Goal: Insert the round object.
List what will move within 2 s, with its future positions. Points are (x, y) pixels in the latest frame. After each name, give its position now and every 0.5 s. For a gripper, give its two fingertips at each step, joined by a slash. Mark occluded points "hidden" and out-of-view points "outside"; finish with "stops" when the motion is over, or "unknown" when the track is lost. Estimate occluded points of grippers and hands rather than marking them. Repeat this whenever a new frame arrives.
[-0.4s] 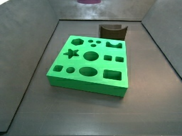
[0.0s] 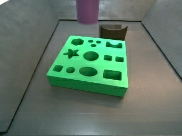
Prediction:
purple cylinder: (88, 6) (90, 20) (89, 32) (91, 42) (93, 50)
robot gripper: outside (79, 14)/(102, 16) (79, 28)/(100, 31) (82, 39)/(100, 42) (84, 48)/(102, 51)

